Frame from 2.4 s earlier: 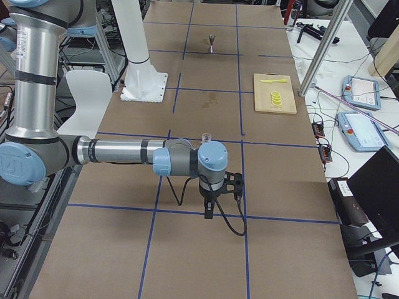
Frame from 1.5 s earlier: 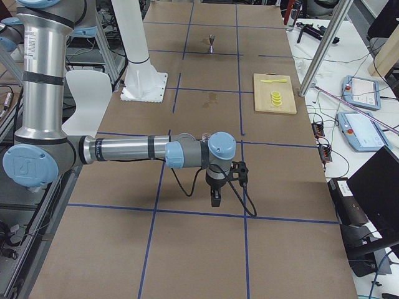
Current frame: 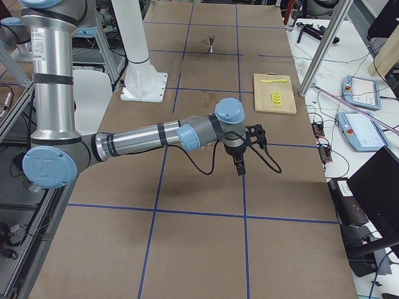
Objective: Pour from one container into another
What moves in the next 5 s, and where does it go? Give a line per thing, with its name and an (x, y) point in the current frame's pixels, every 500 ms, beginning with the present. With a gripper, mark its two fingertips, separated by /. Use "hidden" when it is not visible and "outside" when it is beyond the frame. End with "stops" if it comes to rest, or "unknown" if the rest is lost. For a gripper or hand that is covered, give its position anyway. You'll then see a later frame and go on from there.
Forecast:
robot's left gripper: outside outside/(233, 5) (232, 3)/(228, 8) (229, 10)/(227, 15) (223, 13)/(221, 19) (216, 22)/(215, 27) (213, 29)/(211, 35) (211, 34)/(209, 40) (210, 37)/(209, 43) (210, 40)/(209, 46) (210, 43)/(208, 49)
robot's right gripper: (236, 154)/(241, 173) (235, 155)/(239, 174) (233, 157)/(237, 176) (231, 158)/(235, 177) stops

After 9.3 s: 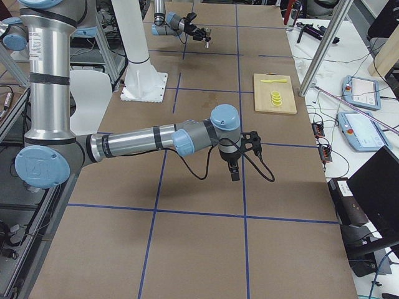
steel jigger: (208, 39) (213, 42) (219, 46) (225, 50) (227, 54) (229, 59) (230, 63) stops
robot's left gripper: (205, 44)/(204, 45) (206, 47)/(203, 47) (219, 53)/(216, 53) (228, 63)/(225, 63) (227, 68)/(224, 68) (227, 71)/(224, 71) (229, 70)/(225, 71) stops
robot's right gripper: (231, 159)/(235, 178) (231, 159)/(235, 178) (231, 160)/(235, 179) (232, 159)/(236, 178) (233, 157)/(237, 176) (235, 145)/(237, 164) (231, 114)/(229, 132) (225, 110)/(222, 124) (218, 111)/(214, 124) (215, 119)/(211, 131) (213, 125)/(210, 137)

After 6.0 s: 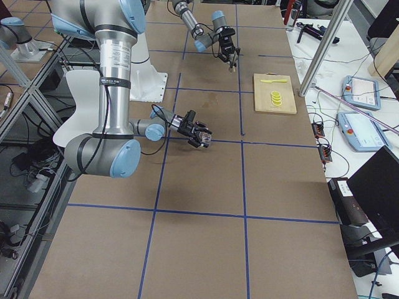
steel jigger: (233, 63) (233, 63) (233, 63) (233, 63) (233, 63) (233, 63) (233, 62) (232, 61) (229, 63) (225, 65) (224, 66)
small clear glass cup: (206, 140) (206, 140) (206, 140) (206, 140) (207, 138) (209, 133) (211, 128) (213, 123) (219, 113) (225, 102) (227, 93)
robot's left gripper: (232, 70)/(228, 71) (231, 70)/(228, 71) (231, 70)/(228, 71) (231, 70)/(228, 70) (231, 70)/(228, 70) (231, 69)/(228, 70) (231, 69)/(228, 70) (231, 68)/(228, 69) (228, 69)/(225, 69) (224, 72)/(221, 73) (223, 74)/(219, 74)
robot's right gripper: (211, 135)/(207, 147) (211, 134)/(207, 146) (211, 136)/(207, 147) (211, 136)/(209, 146) (212, 138)/(210, 144) (212, 135)/(211, 142) (215, 127)/(214, 133) (218, 120)/(218, 125) (226, 105)/(226, 110) (229, 98)/(230, 103) (230, 97)/(230, 101)

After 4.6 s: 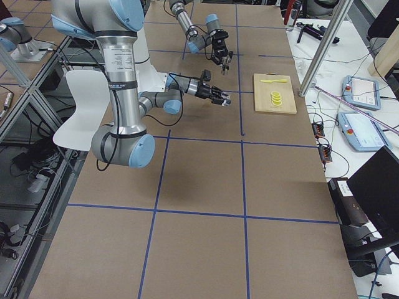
small clear glass cup: (226, 100) (227, 92) (227, 84) (228, 75) (225, 72) (224, 69) (223, 67) stops
robot's right gripper: (229, 98)/(230, 102) (230, 96)/(231, 101) (230, 87)/(232, 90) (231, 74)/(232, 77) (228, 72)/(230, 73) (225, 70)/(227, 71) (223, 67)/(226, 67) stops

